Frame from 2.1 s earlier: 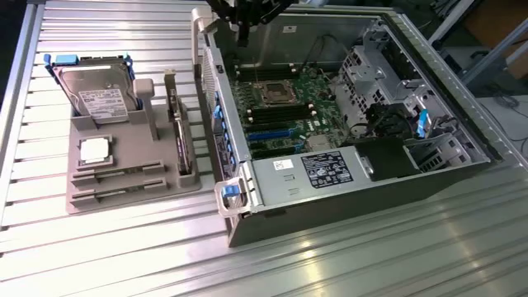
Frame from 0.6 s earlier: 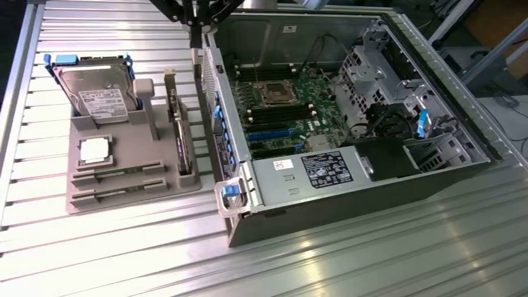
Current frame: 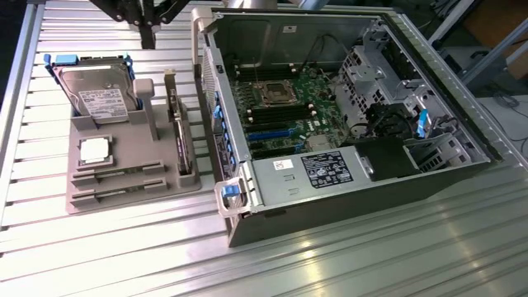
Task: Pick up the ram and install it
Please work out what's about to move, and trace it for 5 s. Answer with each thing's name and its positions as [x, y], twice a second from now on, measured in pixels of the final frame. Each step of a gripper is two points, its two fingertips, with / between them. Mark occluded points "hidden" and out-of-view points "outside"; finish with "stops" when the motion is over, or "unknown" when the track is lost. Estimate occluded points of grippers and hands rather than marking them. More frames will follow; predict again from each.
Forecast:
gripper: [145, 87]/[145, 87] [124, 88]/[124, 88] [115, 102]/[115, 102] [109, 114]/[109, 114] [102, 129]/[102, 129] stops

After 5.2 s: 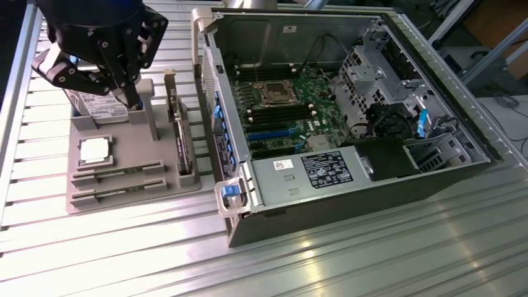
gripper: [102, 128]/[102, 128] [101, 128]/[101, 128] [101, 128]/[101, 128] [100, 128]/[100, 128] [100, 128]/[100, 128] [100, 128]/[99, 128] [99, 129]/[99, 129] [99, 128]/[99, 129] [103, 122]/[95, 135] [106, 128]/[98, 141] [109, 135]/[101, 149]

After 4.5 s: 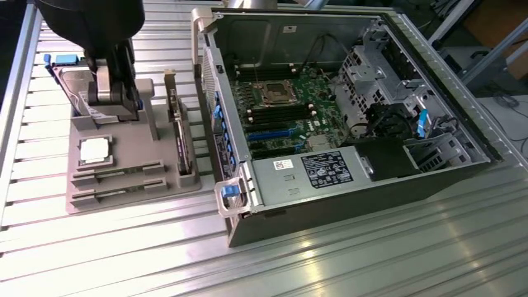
gripper: [106, 128]/[98, 141] [109, 135]/[101, 149] [110, 145]/[104, 158] [108, 155]/[103, 169] [111, 164]/[105, 177] [108, 172]/[103, 186] [106, 184]/[101, 197] [102, 195]/[97, 209] [103, 204]/[98, 217] [105, 208]/[101, 221] [103, 214]/[103, 215]

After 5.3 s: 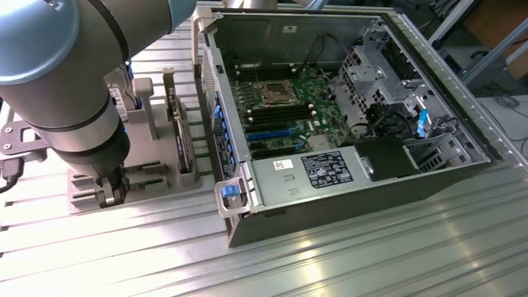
green RAM stick: [120, 190] [116, 182] [107, 170] [97, 160] [87, 145] [76, 130] [106, 127] [136, 125] [166, 123] [200, 121] [239, 117]
gripper: [103, 214]/[102, 215] [98, 207]/[98, 208] [90, 195]/[90, 196] [79, 179]/[79, 180] [66, 159]/[65, 161] [54, 142]/[54, 144] [69, 143]/[68, 144] [101, 144]/[100, 145] [125, 145]/[125, 146] [151, 145]/[151, 146] [190, 146]/[190, 147]

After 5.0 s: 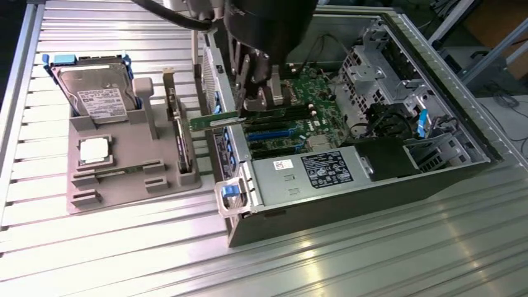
green RAM stick: [239, 117] [269, 114] [299, 111] [324, 109] [346, 106] [353, 96] [353, 81] [351, 79] [349, 77] [347, 75] [345, 73]
gripper: [190, 146]/[190, 147] [226, 147]/[226, 148] [255, 147]/[255, 149] [289, 148]/[290, 149] [312, 149]/[313, 150] [338, 147]/[339, 149] [342, 129]/[342, 130] [337, 114]/[338, 115] stops

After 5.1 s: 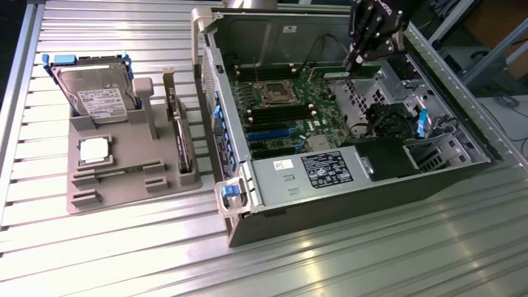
green RAM stick: [345, 73] [335, 79] [324, 85] [314, 91] [304, 97] [299, 101] [295, 103] [290, 106] [289, 108] stops
gripper: [337, 116]/[337, 117] [331, 122]/[332, 123] [316, 133]/[316, 134] [308, 139]/[309, 140] [299, 144]/[299, 144] [293, 146]/[293, 147] [290, 149]/[290, 150] [288, 155]/[288, 155] stops

